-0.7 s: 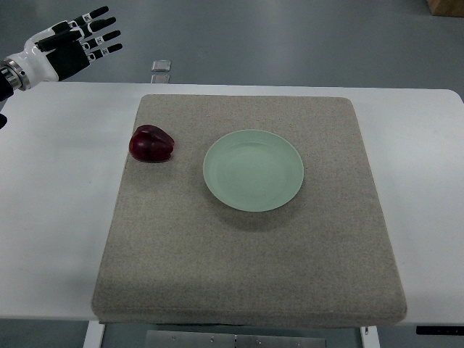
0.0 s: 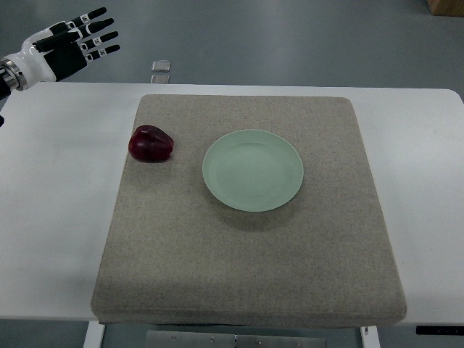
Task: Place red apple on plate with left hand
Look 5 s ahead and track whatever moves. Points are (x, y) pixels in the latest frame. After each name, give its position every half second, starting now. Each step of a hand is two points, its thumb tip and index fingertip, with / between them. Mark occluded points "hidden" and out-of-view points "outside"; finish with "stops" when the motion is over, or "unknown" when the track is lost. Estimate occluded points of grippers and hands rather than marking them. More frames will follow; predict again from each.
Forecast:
dark red apple: (152, 144) (152, 144) (152, 144) (152, 144) (152, 143) (152, 136) (168, 129) (218, 139) (241, 155) (244, 167) (244, 166)
black and white robot hand: (112, 21)/(105, 9) (131, 75)/(135, 36) (134, 108)/(150, 66) (133, 137)/(161, 97) (133, 165)/(172, 128) (142, 157)/(175, 127) (163, 150)/(192, 125) (210, 161)/(242, 137) (229, 176)/(268, 148) (226, 184)/(274, 149) (220, 159)/(261, 115)

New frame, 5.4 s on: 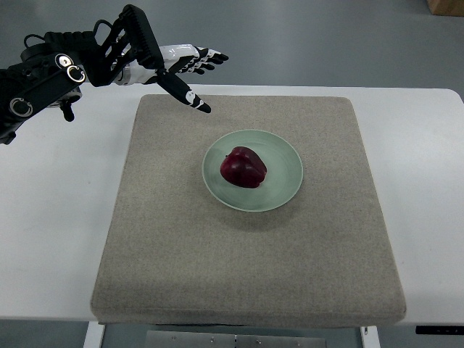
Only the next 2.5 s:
black and white robot hand: (210, 111)/(228, 58) (180, 60)/(173, 19) (158, 33)/(151, 10) (139, 29)/(137, 20) (135, 42)/(138, 36) (135, 43)/(138, 36)

